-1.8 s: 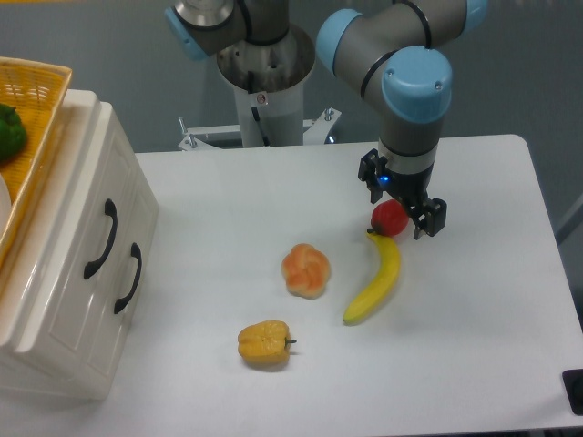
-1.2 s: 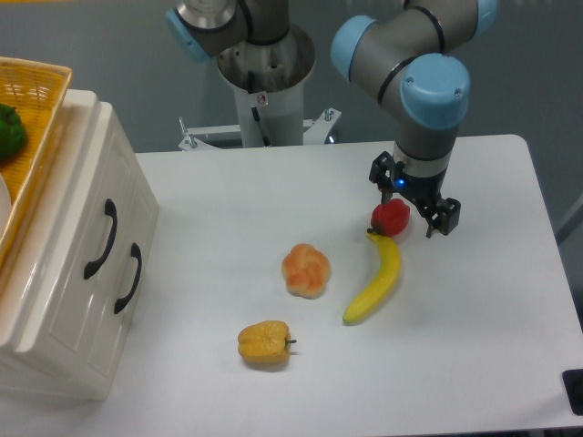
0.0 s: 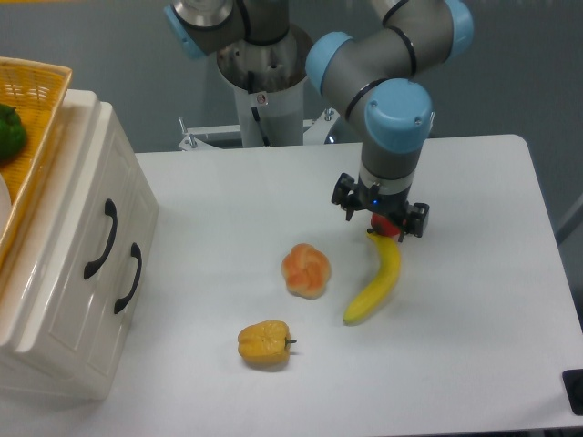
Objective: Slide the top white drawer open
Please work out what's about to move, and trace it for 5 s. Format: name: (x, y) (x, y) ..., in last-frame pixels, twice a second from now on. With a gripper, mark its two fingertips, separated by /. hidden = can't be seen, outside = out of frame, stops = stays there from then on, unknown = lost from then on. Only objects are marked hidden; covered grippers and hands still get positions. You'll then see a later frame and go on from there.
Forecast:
gripper: (399, 235)/(351, 217) (360, 243)/(309, 231) (306, 254)/(252, 248) (274, 254)/(218, 250) (231, 251)/(175, 248) (200, 247)/(142, 244) (177, 244)/(120, 238) (168, 241)/(110, 234) (163, 241)/(105, 232) stops

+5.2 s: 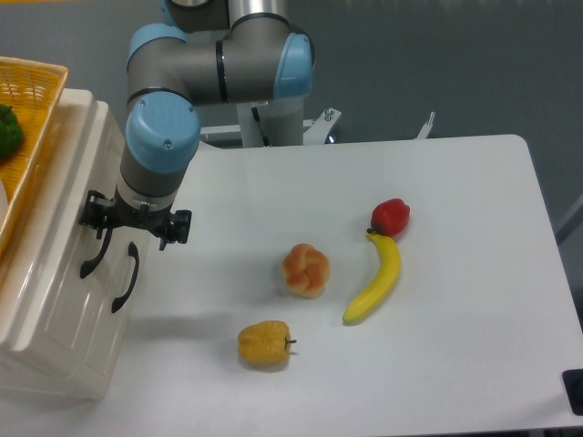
top white drawer: (16, 229) (16, 229) (16, 229) (16, 229) (16, 229) (16, 229) (16, 229) (19, 230) (28, 231) (42, 233) (53, 235)
gripper: (160, 244)/(103, 233) (164, 244)/(107, 234) (162, 244)/(105, 233) (160, 243)/(103, 232) (159, 244)/(102, 233) (160, 244)/(104, 233) (162, 244)/(106, 234) (167, 244)/(111, 234) (177, 244)/(121, 236) (192, 247)/(137, 240) (205, 249)/(150, 244)

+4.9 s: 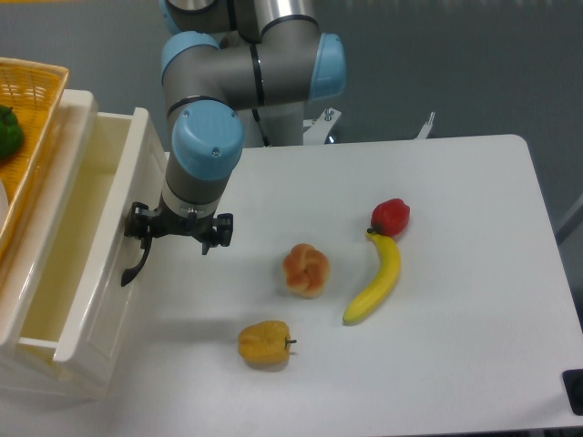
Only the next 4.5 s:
top white drawer: (52, 235) (65, 238) (76, 239) (86, 240) (96, 240) (104, 240) (106, 240) stops
gripper: (202, 249)/(147, 243) (215, 250)/(160, 246) (228, 251)/(173, 246) (238, 251)/(183, 247) (248, 252)/(193, 247) (256, 252)/(202, 246) (258, 251)/(204, 245) (256, 252)/(202, 245) (258, 247)/(204, 241) (264, 247)/(211, 242)

